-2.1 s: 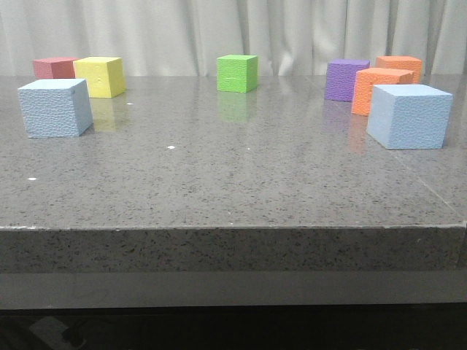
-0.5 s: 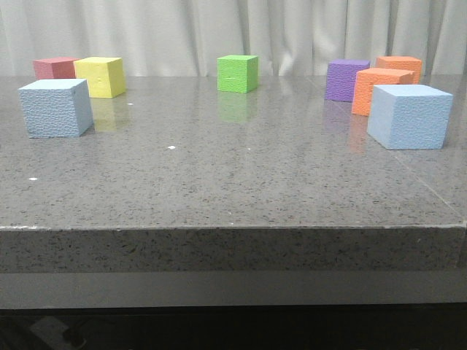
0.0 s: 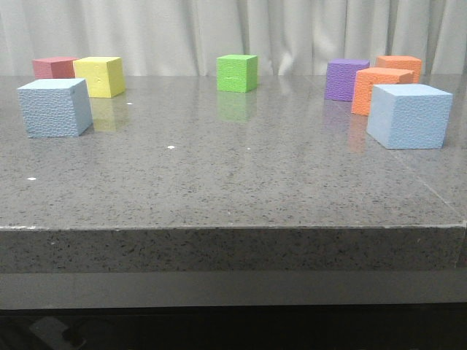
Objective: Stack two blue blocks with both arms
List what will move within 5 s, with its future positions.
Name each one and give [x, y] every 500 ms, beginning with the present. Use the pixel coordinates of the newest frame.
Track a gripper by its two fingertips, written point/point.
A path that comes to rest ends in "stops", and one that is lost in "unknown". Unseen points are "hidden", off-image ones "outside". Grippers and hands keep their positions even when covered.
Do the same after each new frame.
light blue foam block: [409, 117] [409, 117] [409, 117] [409, 117] [409, 117] [409, 117] [409, 117] [409, 117] [408, 117] [394, 93] [336, 76]
right gripper: outside outside outside outside outside outside [404, 25]/[466, 19] [380, 68]/[445, 58] [369, 112]/[435, 100] [356, 109]/[422, 93] [298, 88]/[364, 75]

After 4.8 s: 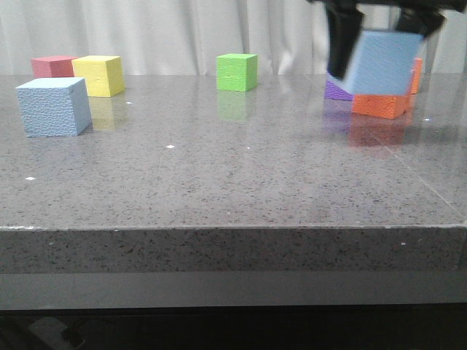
light blue foam block: [378, 63] [284, 92] [225, 110] stops
right gripper: [336, 79]/[406, 62] [249, 101]/[312, 91] [190, 105]/[251, 101] [182, 68]/[247, 63] outside outside outside outside outside outside outside

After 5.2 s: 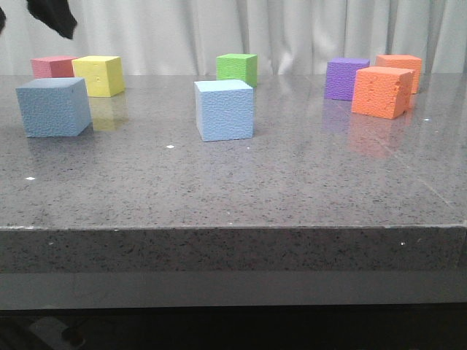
light blue foam block: [55, 107] [55, 107] [54, 107] [93, 79] [190, 15] [212, 25] [220, 49] [222, 59] stops
left gripper: [0, 32]/[71, 38] [22, 99]/[94, 104] [24, 113]/[92, 121] [75, 82]/[127, 94] [193, 19]/[221, 30] [218, 32]/[240, 43] [224, 60]/[245, 71] [226, 71]/[247, 84] outside outside outside

